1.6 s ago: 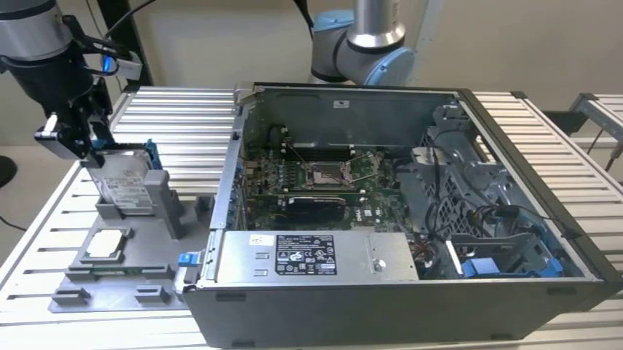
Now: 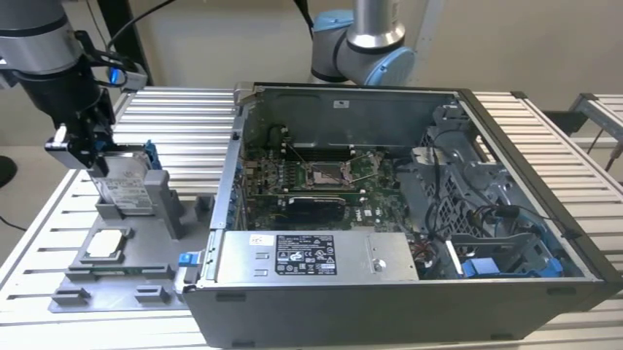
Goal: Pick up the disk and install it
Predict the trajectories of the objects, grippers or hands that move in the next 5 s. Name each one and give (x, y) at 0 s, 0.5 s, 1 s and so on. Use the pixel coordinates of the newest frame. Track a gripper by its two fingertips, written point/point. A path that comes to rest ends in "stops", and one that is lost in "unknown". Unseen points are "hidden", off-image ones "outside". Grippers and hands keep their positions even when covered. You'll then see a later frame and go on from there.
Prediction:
gripper: (111, 140)/(92, 179) (113, 141)/(94, 180) (113, 141)/(94, 180) (113, 142)/(94, 180) (113, 142)/(94, 181) (113, 142)/(94, 181) (111, 148)/(98, 176) (107, 166)/(107, 166) stops

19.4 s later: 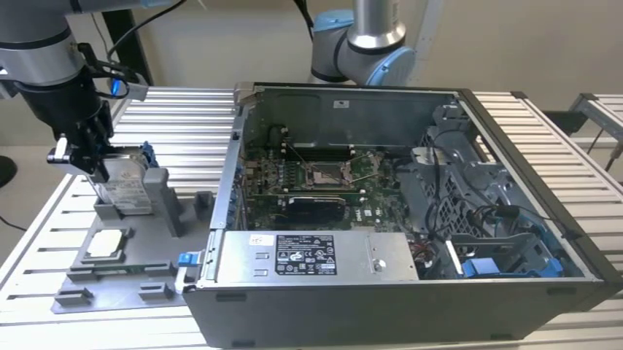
hard disk in blue caddy: (125, 179) (124, 179) (123, 180) (123, 181) (123, 181) (123, 182) (122, 181) (121, 178) (119, 175) (117, 170) (115, 166)
gripper: (104, 174)/(104, 174) (104, 174)/(104, 174) (103, 176)/(103, 176) (103, 175)/(103, 175) (102, 178)/(102, 178) (102, 178)/(102, 178) (102, 178)/(102, 178) (100, 175)/(100, 175) (98, 171)/(98, 171) (95, 166)/(95, 166) (92, 161)/(92, 161)

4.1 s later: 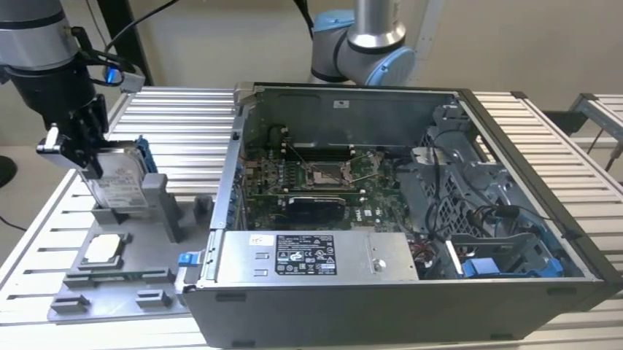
hard disk in blue caddy: (119, 174) (117, 169) (115, 165) (113, 160) (111, 155) (107, 146) (101, 133) (95, 120) (87, 104) (80, 91) (75, 80)
gripper: (98, 170)/(98, 170) (95, 165)/(95, 165) (92, 160)/(92, 160) (89, 154)/(89, 154) (85, 147)/(85, 147) (78, 135)/(78, 135) (71, 122)/(71, 122) (63, 107)/(63, 107) (54, 91)/(54, 91) (44, 74)/(44, 74) (33, 56)/(33, 56)

